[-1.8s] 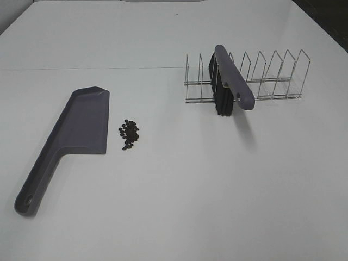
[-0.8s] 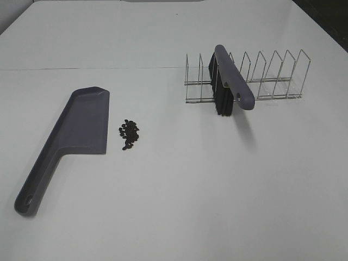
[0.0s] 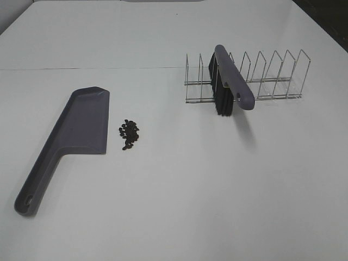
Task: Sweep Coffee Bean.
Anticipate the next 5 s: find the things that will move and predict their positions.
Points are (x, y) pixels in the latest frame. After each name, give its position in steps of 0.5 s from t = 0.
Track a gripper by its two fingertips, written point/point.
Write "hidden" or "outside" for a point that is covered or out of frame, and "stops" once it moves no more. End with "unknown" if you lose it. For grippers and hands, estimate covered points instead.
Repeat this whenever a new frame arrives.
left gripper: outside outside outside outside outside outside outside outside (15, 127)/(42, 120) (41, 133)/(86, 129) (7, 158)/(43, 156)

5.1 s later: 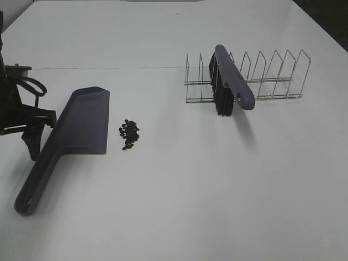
gray dustpan: (69, 140) (69, 140) (69, 140) (69, 140) (70, 139) (63, 140) (58, 140) (54, 139) (50, 143) stops
left gripper: (0, 162)/(35, 160) (16, 171)/(61, 169) (27, 168)/(71, 168) (32, 171)/(75, 170) (38, 169)/(61, 170) (28, 169)/(47, 172) (19, 168)/(40, 171) (14, 170)/(35, 173) (7, 175)/(29, 179) stops

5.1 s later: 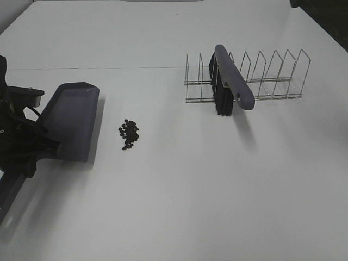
gray brush with black bristles: (229, 81) (229, 81) (229, 81) (229, 81) (229, 81) (229, 81) (229, 81) (238, 60) (259, 22) (285, 4) (305, 36)
right gripper: (294, 7)/(345, 11) (237, 20)/(285, 22) (213, 50)/(254, 50) (207, 75)/(245, 75) (211, 79)/(243, 80) (214, 79)/(242, 79) (219, 79)/(240, 79) (230, 59)/(249, 57) (249, 18)/(272, 17) (275, 0)/(304, 0) (296, 36)/(329, 34)

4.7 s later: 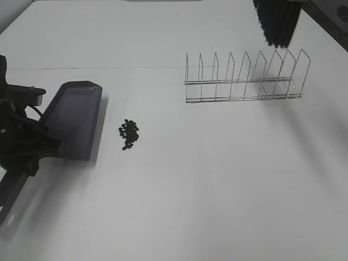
gray dustpan: (53, 141) (53, 141) (52, 139) (52, 136) (54, 138) (64, 147) (71, 151) (72, 154) (76, 154) stops
gray brush with black bristles: (298, 3) (311, 64) (309, 87) (298, 90) (275, 95) (227, 106) (191, 117) (169, 127) (143, 134) (120, 125) (124, 98)
pile of coffee beans: (129, 134) (129, 134) (129, 134) (129, 134) (129, 134) (129, 134) (129, 134) (129, 134) (122, 136) (100, 141) (95, 139)
left gripper: (10, 172)/(33, 176) (11, 173)/(33, 177) (9, 168)/(31, 172) (7, 160)/(29, 165) (10, 159)/(30, 165) (22, 167)/(42, 174) (30, 171)/(49, 179) (32, 175)/(51, 184) (36, 175)/(55, 184) stops
right gripper: (288, 0)/(321, 0) (302, 67)/(336, 65) (298, 93)/(331, 88) (285, 98)/(316, 92) (258, 103)/(285, 96) (211, 111)/(232, 104) (179, 121)/(196, 113) (156, 132)/(174, 123) (132, 139)/(151, 130) (110, 129)/(131, 121) (115, 104)/(136, 95)

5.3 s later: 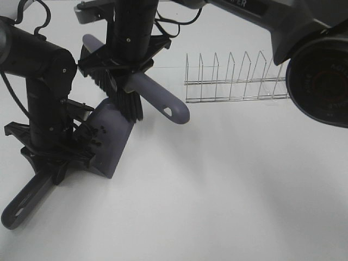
gray dustpan: (77, 154) (77, 154) (77, 154) (80, 151) (83, 148) stops
gray brush with black bristles: (128, 80) (185, 56) (242, 31) (255, 80) (260, 140) (250, 128) (248, 91) (243, 77) (232, 86) (229, 97) (228, 80)
pile of coffee beans: (91, 138) (91, 138) (91, 138) (90, 135) (89, 130) stops
left gripper: (38, 176)/(56, 185) (38, 176)/(56, 185) (38, 176)/(57, 185) (42, 176)/(61, 183) (47, 176)/(67, 180) (49, 176)/(70, 180) stops
right gripper: (119, 87)/(140, 78) (170, 63)/(197, 52) (221, 39)/(254, 25) (235, 84)/(266, 73) (243, 139)/(270, 132) (236, 128)/(260, 122) (236, 93)/(258, 87) (232, 79)/(254, 74) (222, 86)/(243, 82) (221, 97)/(241, 92) (220, 82)/(239, 76)

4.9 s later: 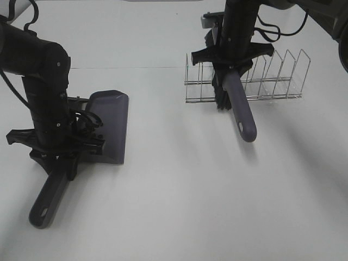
gray brush with black bristles: (228, 83) (227, 73) (229, 81) (245, 69) (273, 116) (269, 136) (256, 125) (242, 111) (239, 107) (236, 104) (233, 99)
right gripper: (220, 84)/(239, 78) (220, 77)/(240, 71) (222, 84)/(241, 78) (236, 74)/(258, 66) (261, 120)/(285, 109) (254, 134)/(279, 124) (243, 124)/(265, 114) (230, 111)/(252, 103) (228, 107)/(249, 100) (227, 104)/(247, 97) (225, 99)/(245, 93)

